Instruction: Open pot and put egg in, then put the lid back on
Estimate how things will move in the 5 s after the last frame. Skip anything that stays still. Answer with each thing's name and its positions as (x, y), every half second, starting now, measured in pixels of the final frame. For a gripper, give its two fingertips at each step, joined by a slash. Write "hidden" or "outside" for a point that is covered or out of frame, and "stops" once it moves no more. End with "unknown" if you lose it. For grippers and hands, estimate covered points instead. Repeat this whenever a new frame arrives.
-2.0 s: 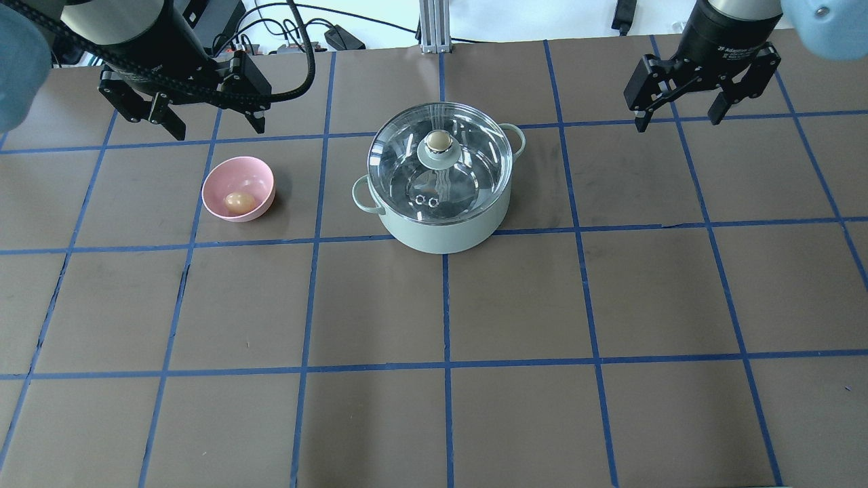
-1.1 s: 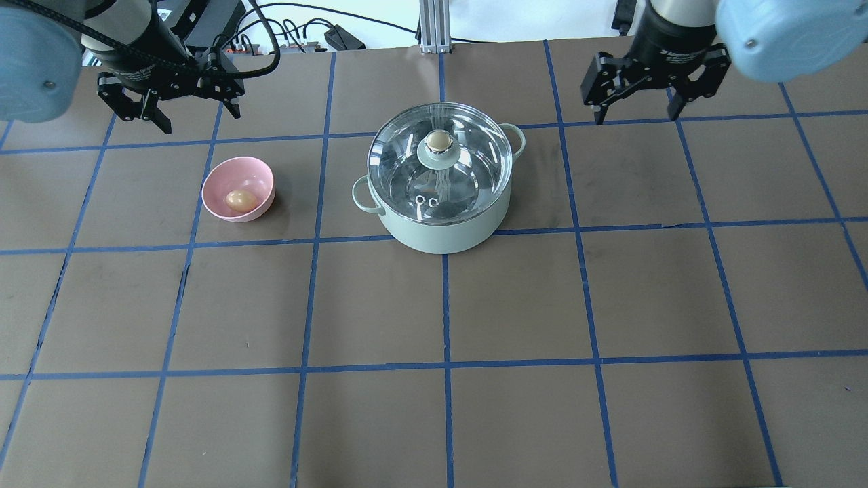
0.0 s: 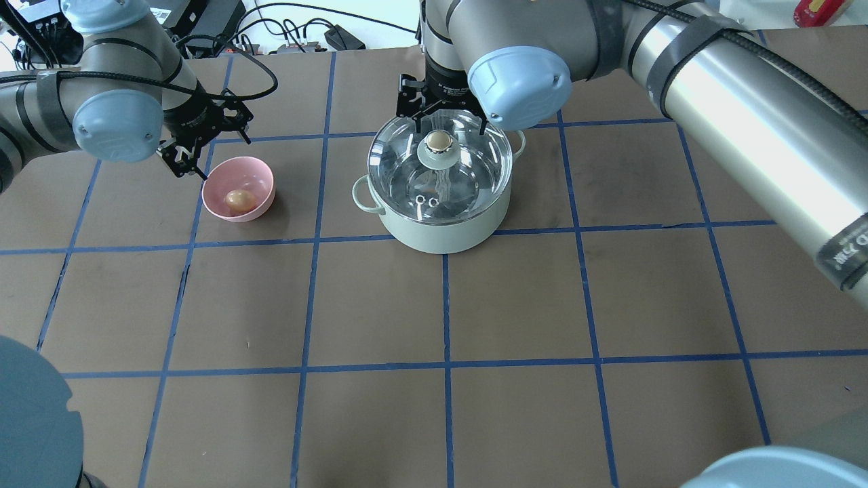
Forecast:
glass pot lid: (441, 161) (441, 161) (441, 161) (442, 161) (445, 149) (495, 140) (547, 140) (599, 141) (614, 141) stops
brown egg: (240, 201) (240, 201) (240, 201) (240, 201) (240, 201) (240, 201) (242, 197) (245, 194) (245, 191) (238, 175) (253, 139)
robot's left gripper: (204, 178)/(244, 145) (212, 183)/(240, 144) (221, 190)/(244, 152) (226, 205)/(249, 168) (228, 212)/(251, 176) (227, 218)/(249, 182) (230, 217)/(250, 186) (241, 212)/(254, 189) (245, 209)/(255, 190) (239, 196)/(250, 177) (243, 161)/(253, 139)
robot's right gripper: (421, 133)/(479, 136) (412, 143)/(467, 148) (415, 149)/(467, 152) (425, 153)/(455, 155) (428, 137)/(458, 139) (476, 124)/(509, 123) (566, 125)/(599, 121) (595, 131)/(628, 125) stops

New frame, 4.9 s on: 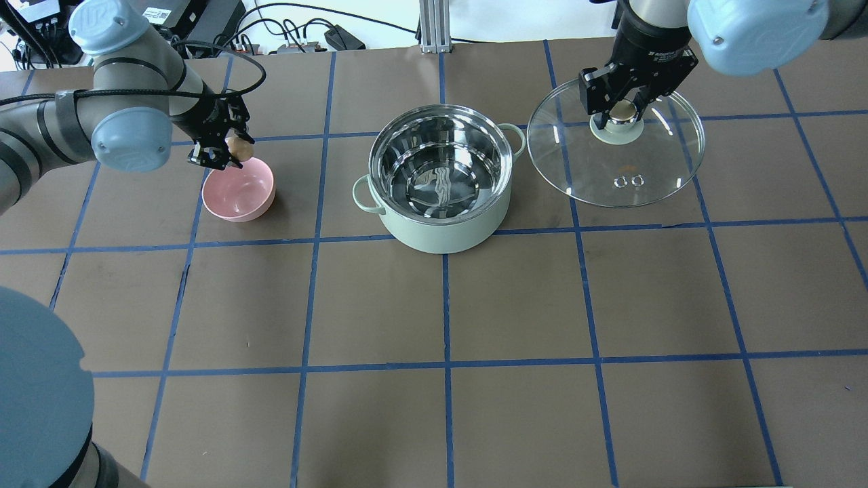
glass pot lid: (616, 140) (618, 140) (620, 140) (622, 140) (623, 140) (624, 140) (624, 140) (623, 140) (621, 140) (607, 142) (548, 144)
brown egg: (239, 148) (317, 99) (398, 102) (419, 131) (434, 154) (439, 168) (440, 179) (440, 184) stops
robot's left gripper: (238, 168)/(248, 147) (317, 121)/(325, 96) (396, 122)/(402, 95) (426, 152)/(431, 128) (431, 175)/(436, 152) (438, 191)/(444, 169) (436, 195)/(442, 173) (433, 201)/(444, 158) (432, 184)/(443, 138) (388, 140)/(402, 89) (272, 124)/(304, 72)
robot's right gripper: (598, 131)/(630, 124) (601, 130)/(633, 123) (602, 131)/(634, 123) (605, 131)/(636, 124) (605, 132)/(636, 124) (606, 132)/(637, 124) (606, 132)/(637, 124) (606, 132)/(637, 124) (604, 133)/(635, 125) (598, 134)/(628, 127) (530, 135)/(561, 130)

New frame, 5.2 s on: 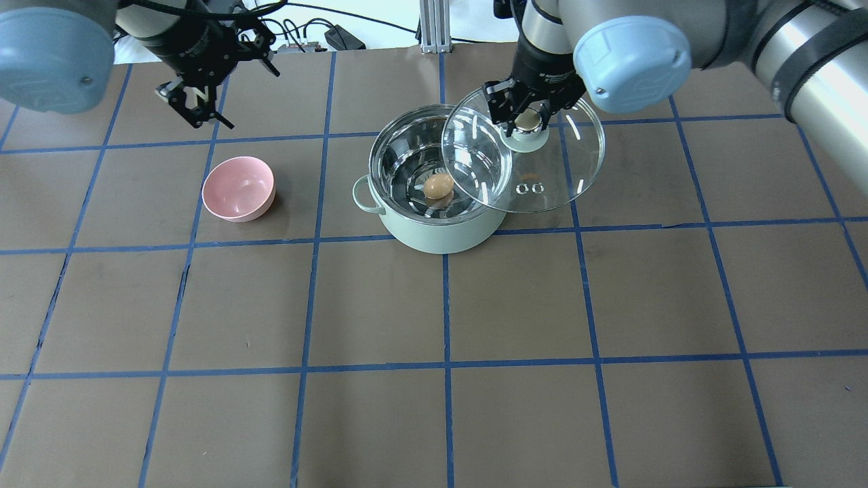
glass pot lid: (523, 145) (469, 162) (450, 167) (446, 167) (443, 166) stops
robot's left gripper: (228, 126)/(270, 78) (146, 142)/(216, 119) (182, 150)/(257, 148) (188, 129)/(262, 130) (167, 125)/(240, 123) stops
robot's right gripper: (506, 138)/(536, 132) (451, 155)/(479, 149) (436, 162)/(464, 156) (431, 161)/(459, 155) (427, 161)/(455, 155) (427, 161)/(454, 156) (426, 157)/(453, 152) stops

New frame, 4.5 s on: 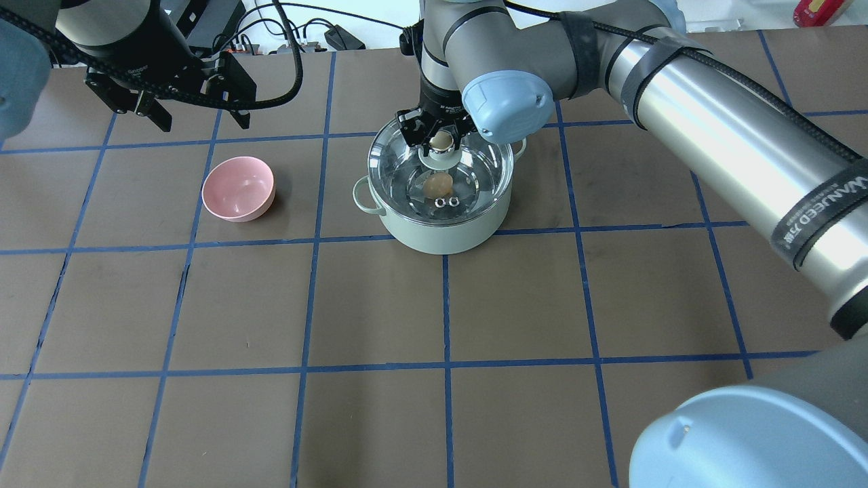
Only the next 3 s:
robot's right gripper: (425, 158)/(452, 152) (424, 154)/(451, 149) (423, 154)/(451, 149) (417, 152)/(470, 141) (486, 134)/(546, 129) (578, 120)/(642, 121) (599, 127)/(664, 127)

